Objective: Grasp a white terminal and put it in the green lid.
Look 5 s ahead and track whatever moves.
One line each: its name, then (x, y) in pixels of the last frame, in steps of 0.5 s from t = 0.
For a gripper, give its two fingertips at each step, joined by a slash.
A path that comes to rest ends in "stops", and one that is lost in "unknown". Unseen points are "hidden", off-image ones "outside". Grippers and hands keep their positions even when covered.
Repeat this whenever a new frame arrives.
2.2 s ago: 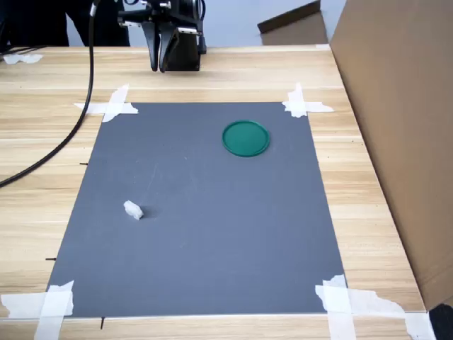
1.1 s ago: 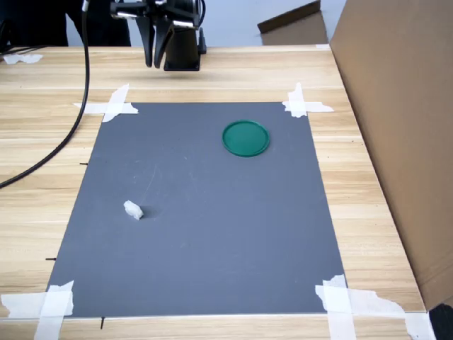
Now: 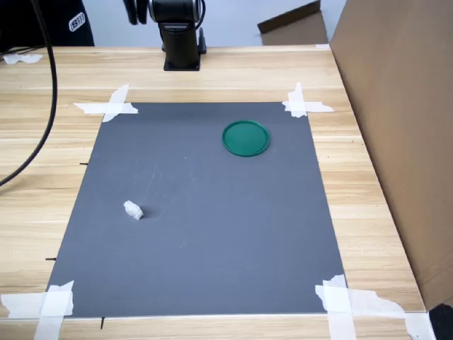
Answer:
black robot gripper: (134, 24)/(143, 23) (97, 53)/(107, 52) (73, 85)/(81, 84) (137, 89)/(143, 88) (201, 94)/(206, 92) (193, 93)/(198, 91) (119, 100)/(126, 97) (75, 120)/(90, 113) (68, 152)/(101, 132) (91, 176)/(123, 155) (115, 201)/(145, 179)

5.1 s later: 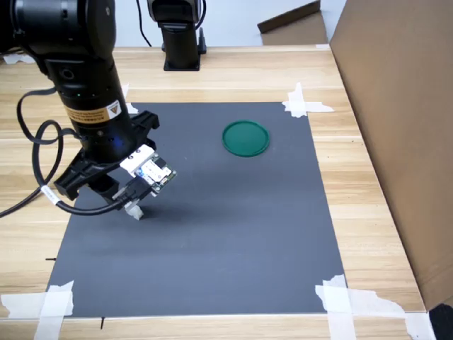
white terminal: (133, 210) (133, 210) (133, 210) hidden hidden (148, 160) hidden hidden hidden hidden (239, 132)
black robot gripper: (120, 205)/(149, 183) (122, 215)/(150, 193) (124, 222)/(151, 201) (128, 221)/(146, 206) (136, 202)/(145, 195) (143, 162)/(152, 156) (174, 152)/(181, 145) (205, 141)/(211, 135) (236, 131)/(240, 125) (237, 137)/(241, 129) (238, 125)/(242, 110)

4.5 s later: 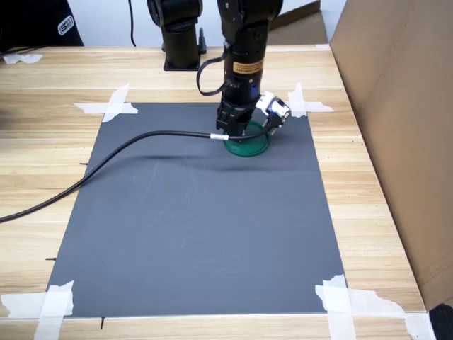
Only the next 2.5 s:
black robot gripper: (237, 137)/(241, 129) (238, 125)/(242, 110) (145, 72)/(151, 70) (156, 72)/(162, 72) (164, 75)/(170, 75) (159, 84)/(165, 84)

